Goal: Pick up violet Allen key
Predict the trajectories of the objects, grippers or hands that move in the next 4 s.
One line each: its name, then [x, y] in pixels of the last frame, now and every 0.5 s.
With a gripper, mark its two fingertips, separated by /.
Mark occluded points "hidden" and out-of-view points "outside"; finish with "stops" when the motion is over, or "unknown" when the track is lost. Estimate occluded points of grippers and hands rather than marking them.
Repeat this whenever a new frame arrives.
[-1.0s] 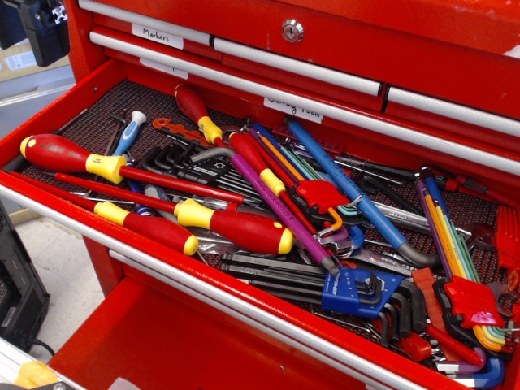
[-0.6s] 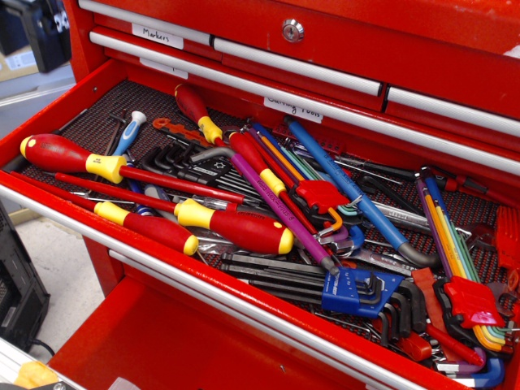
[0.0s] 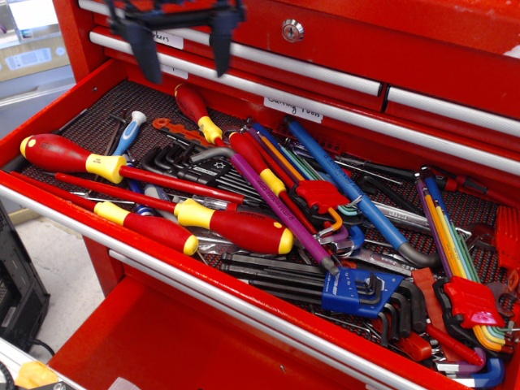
violet Allen key: [275, 204] [275, 204] [275, 204] [275, 204] [272, 206] [278, 203] [279, 202] [262, 186] [243, 106]
black robot gripper: [155, 83]/[221, 76] [226, 140]/[285, 123] [239, 178]/[289, 158] [246, 201]/[293, 182] [246, 213]/[291, 193] [258, 205]/[287, 193] [262, 200]/[280, 192] [243, 186]/[264, 179] [221, 106]/[244, 97]

